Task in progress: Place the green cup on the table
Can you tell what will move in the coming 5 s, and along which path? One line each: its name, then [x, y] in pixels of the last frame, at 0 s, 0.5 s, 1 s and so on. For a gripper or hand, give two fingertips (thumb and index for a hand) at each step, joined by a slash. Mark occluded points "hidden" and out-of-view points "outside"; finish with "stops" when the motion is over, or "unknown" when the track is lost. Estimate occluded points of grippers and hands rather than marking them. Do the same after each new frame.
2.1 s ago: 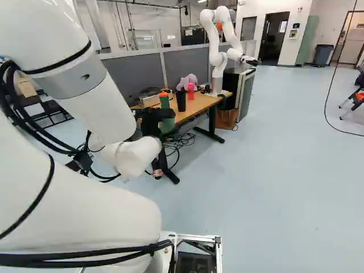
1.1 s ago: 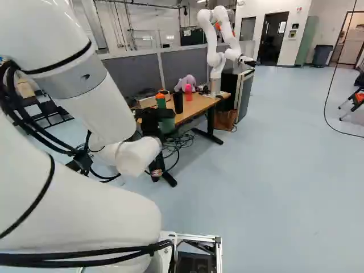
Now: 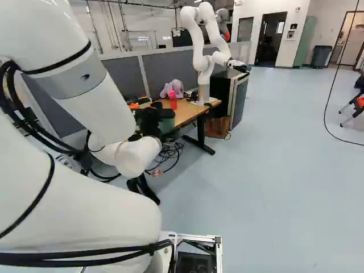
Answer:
green cup: [166, 122] [166, 122] [166, 122] [167, 120] [166, 116] [166, 113] [166, 109] [167, 108] [169, 109] [170, 111] [170, 112]
black robot gripper: [173, 113]/[175, 130] [173, 113]/[175, 130] [173, 113]/[175, 130] [173, 111]/[176, 129] [173, 107]/[176, 126] [172, 103]/[175, 122] [172, 100]/[175, 119] [174, 100]/[176, 117] [175, 101]/[177, 117] [176, 102]/[178, 117] [176, 104]/[180, 117]
white and black robot hand: [242, 71]/[250, 69] [238, 74]/[247, 72] [237, 78]/[246, 75] [239, 80]/[249, 76] stops

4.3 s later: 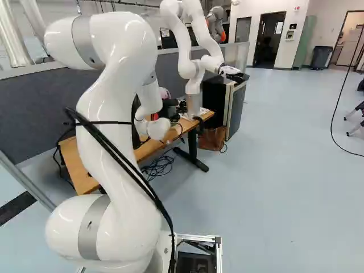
black robot gripper: [176, 102]/[178, 117] [176, 103]/[179, 117] [176, 105]/[180, 118] [175, 103]/[180, 116] [172, 100]/[178, 114] [170, 100]/[178, 115] [169, 102]/[177, 118] [167, 105]/[175, 121] [166, 106]/[175, 123] [167, 106]/[176, 123] [169, 106]/[179, 125]

